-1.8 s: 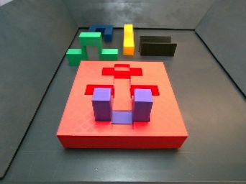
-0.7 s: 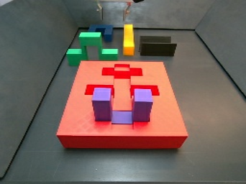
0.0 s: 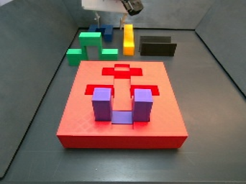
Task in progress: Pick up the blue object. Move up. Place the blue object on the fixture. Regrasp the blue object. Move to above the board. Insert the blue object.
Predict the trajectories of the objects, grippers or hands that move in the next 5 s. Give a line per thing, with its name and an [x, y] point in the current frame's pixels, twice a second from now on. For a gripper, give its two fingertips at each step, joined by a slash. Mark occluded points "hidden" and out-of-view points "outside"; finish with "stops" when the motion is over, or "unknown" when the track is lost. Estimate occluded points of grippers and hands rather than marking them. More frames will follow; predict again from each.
blue U-shaped block: [100, 33] [100, 33] [100, 33] [99, 33] [99, 33] [99, 33] [99, 32] [98, 32] [97, 32] [97, 31] [97, 27]
gripper: [120, 28]/[100, 27] [117, 32]/[98, 31] [116, 35]/[97, 33] [115, 38]/[96, 36] [115, 38]/[96, 36] [115, 38]/[96, 35] [115, 38]/[96, 35] [115, 38]/[96, 36] [109, 38]/[100, 36] stops

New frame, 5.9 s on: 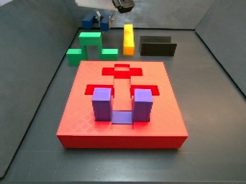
blue U-shaped block: [97, 21] [102, 19] [115, 17] [126, 16] [138, 11] [149, 4] [156, 6] [161, 20] [162, 30] [160, 34] [159, 37]
gripper: [109, 27]/[100, 26] [114, 24]/[105, 23] [128, 20]/[118, 20] [144, 20]/[133, 21] [154, 12]/[142, 14] [168, 1]/[155, 4] [175, 2]/[162, 4] [178, 14]/[166, 16] [180, 25]/[168, 26] [178, 30]/[167, 30] [176, 34]/[165, 34]

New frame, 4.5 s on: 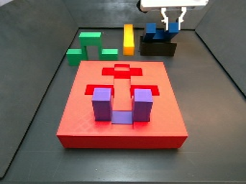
blue U-shaped block: [160, 34] [159, 37] [159, 40] stops
gripper: [178, 30]/[167, 30] [176, 34]/[165, 34] [183, 35]/[158, 35] [189, 33]/[163, 34] [191, 22]/[165, 23] [192, 16]/[165, 19] [191, 13]/[164, 17] [191, 21]/[163, 24] [188, 25]/[161, 27] [190, 26]/[163, 28] [185, 28]/[160, 31]

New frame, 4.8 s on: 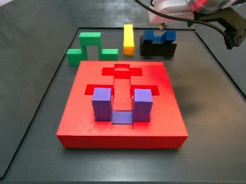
blue U-shaped block: [159, 40] [159, 40] [159, 40] [159, 40] [159, 40] [159, 40] [161, 38] [161, 34] [161, 33] [165, 18] hidden
gripper: [188, 24]/[162, 28] [183, 32]/[158, 34] [182, 33]/[157, 33] [183, 37]/[159, 37] [182, 35]/[159, 35] [181, 37]/[158, 38] [175, 37]/[165, 37] [176, 33]/[165, 33] [175, 34]/[165, 33] [180, 24]/[169, 23] outside

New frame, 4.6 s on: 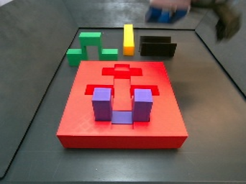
blue U-shaped block: [166, 14] hidden hidden hidden hidden hidden [123, 1] [125, 4] [127, 19] [132, 37] [133, 45]
gripper: [182, 16]/[170, 16] outside outside outside outside outside outside outside [152, 4]/[134, 5] [158, 32]/[141, 32] [157, 37]/[140, 37]

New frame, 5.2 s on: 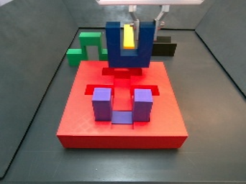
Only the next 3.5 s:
blue U-shaped block: [130, 45] [125, 51] [125, 53] [124, 54] [124, 55] [123, 56] [123, 62] [123, 70]
gripper: [153, 38]/[137, 38] [150, 44]/[133, 44] [148, 46]/[132, 46] [147, 46]/[131, 46] [147, 48]/[131, 49] [147, 48]/[131, 49] [145, 55]/[130, 56] [145, 64]/[130, 64]

